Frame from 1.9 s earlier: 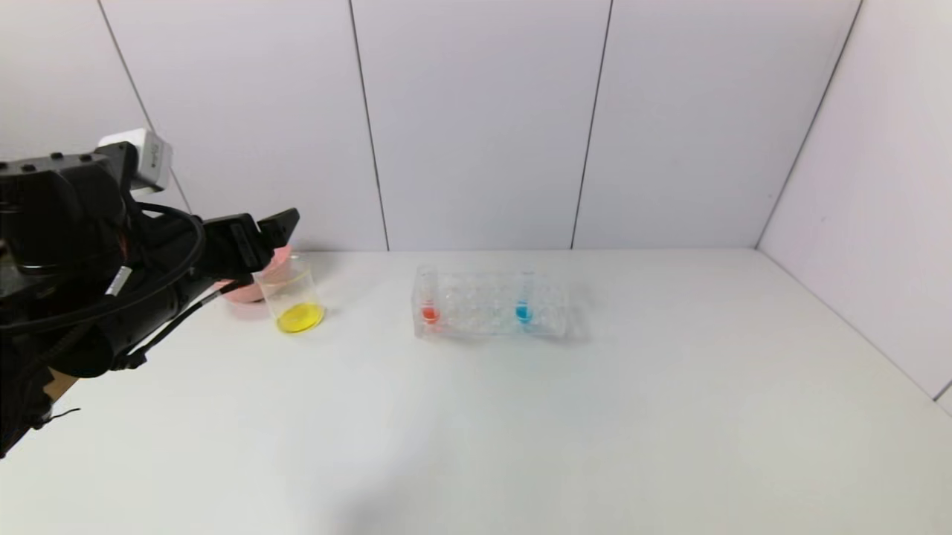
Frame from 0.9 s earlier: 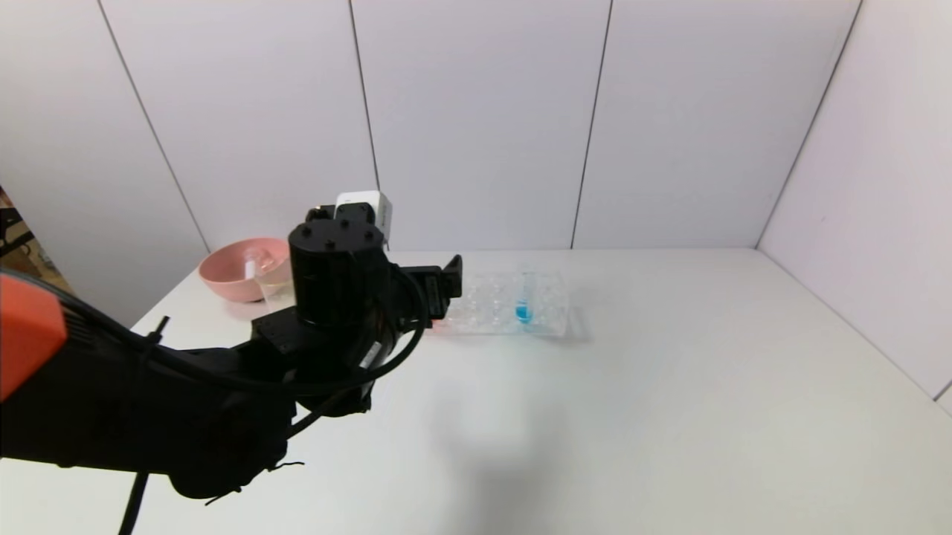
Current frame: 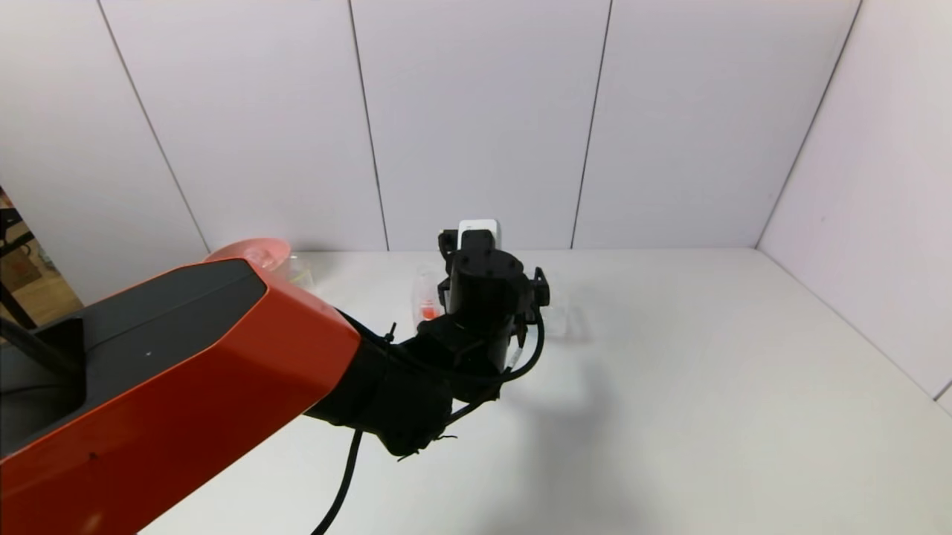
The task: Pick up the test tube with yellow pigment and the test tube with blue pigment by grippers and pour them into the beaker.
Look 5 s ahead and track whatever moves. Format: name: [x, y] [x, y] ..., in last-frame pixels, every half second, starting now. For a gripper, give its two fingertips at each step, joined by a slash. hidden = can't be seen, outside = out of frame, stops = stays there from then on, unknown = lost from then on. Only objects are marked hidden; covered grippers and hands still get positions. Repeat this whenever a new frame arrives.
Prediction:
robot's left gripper: [468, 271]/[536, 270] [490, 273]/[557, 273] [496, 282]/[560, 283] [488, 277]/[548, 277] [489, 273]/[548, 273] [495, 268]/[554, 267] [503, 268]/[553, 267] [522, 269]/[538, 269] [522, 270]/[539, 270] [528, 257]/[546, 257] [533, 242]/[552, 243]

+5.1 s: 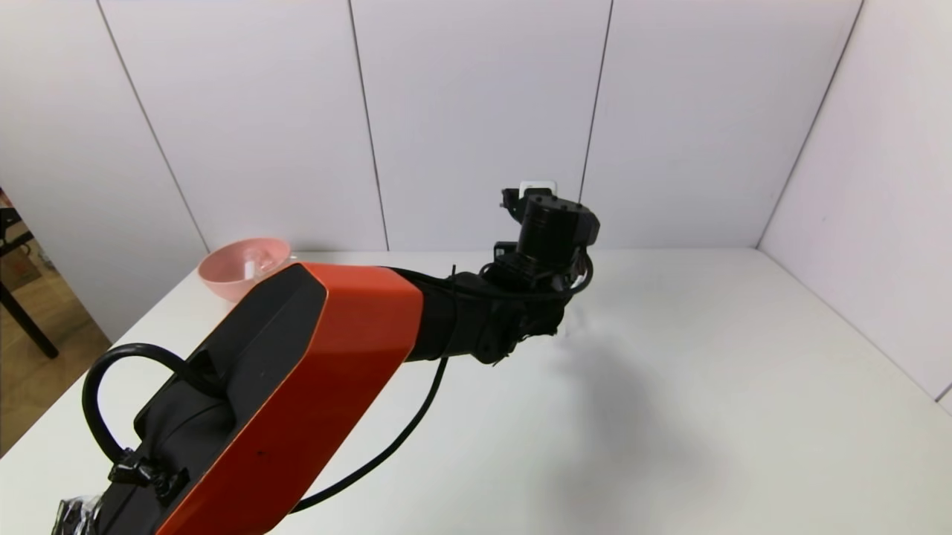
test tube with blue pigment: hidden hidden hidden hidden [259, 188] [205, 194] [168, 212] [159, 203] [177, 198] [188, 197] [190, 190]
robot's left gripper: [534, 240]/[553, 241] [524, 212]/[545, 212] [452, 171]/[472, 169] [333, 160]/[353, 156] [237, 166]/[258, 162] [192, 173]/[214, 168] [151, 188]/[172, 185] [152, 173]/[172, 171] [191, 179]/[208, 179] [205, 174]/[219, 177] [217, 173]/[227, 182]

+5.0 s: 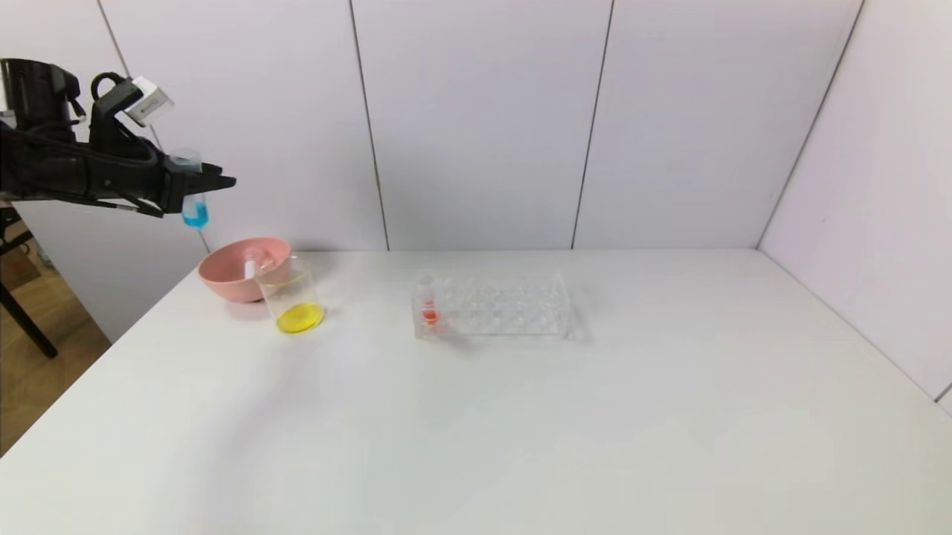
test tube with blue pigment: [190, 190] [194, 227] [196, 242] [198, 245] [207, 247] [211, 250] [211, 253] [207, 255] [204, 256] [207, 257] [211, 259]
robot's left gripper: [217, 173]/[227, 182] [227, 223]/[232, 237] [231, 235]/[233, 250] [241, 236]/[242, 252] [248, 238]/[249, 254] [248, 241]/[249, 256] [248, 245]/[248, 261] [239, 254]/[239, 270] stops

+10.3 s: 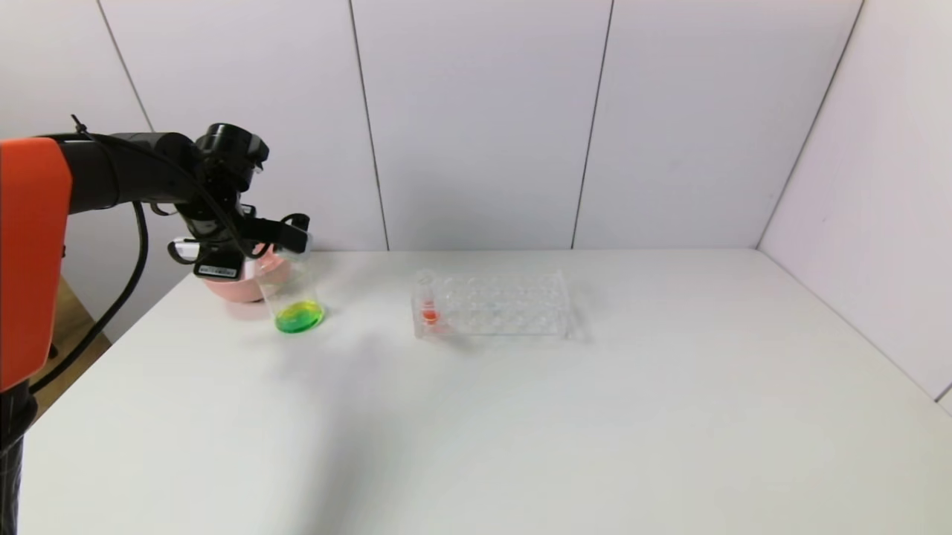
test tube with blue pigment: [219, 257] [221, 252] [220, 239] [205, 206] [198, 196] [206, 210] [220, 227] [241, 263] [253, 269] stops
robot's left gripper: [239, 249]/[236, 266] [240, 249]/[237, 266] [239, 234]/[246, 250] [200, 181]/[221, 183] [185, 170]/[206, 168] [204, 192]/[222, 190] [210, 199]/[228, 197] [197, 198]/[244, 193] [180, 185]/[245, 178] [64, 138]/[162, 131] outside

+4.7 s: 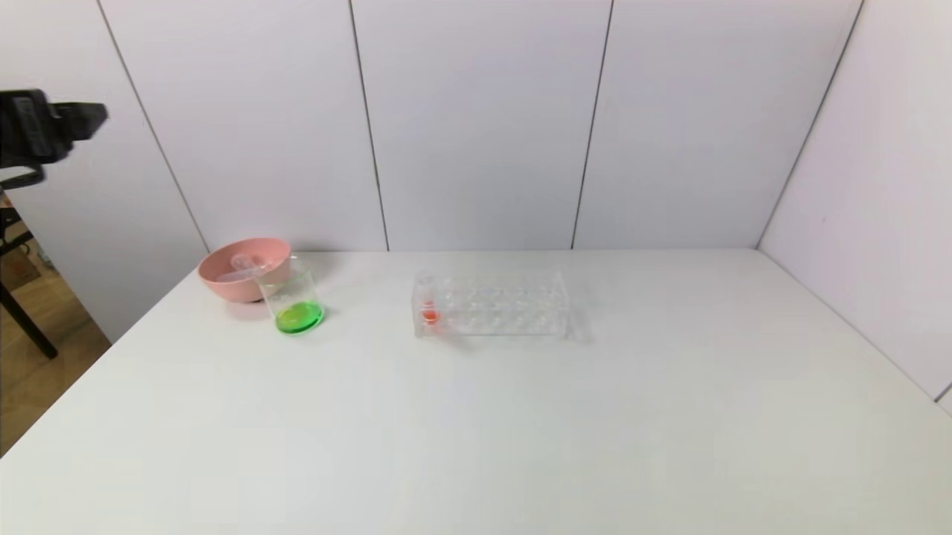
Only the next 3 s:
robot's left gripper: outside/[83, 112] outside outside outside outside stops

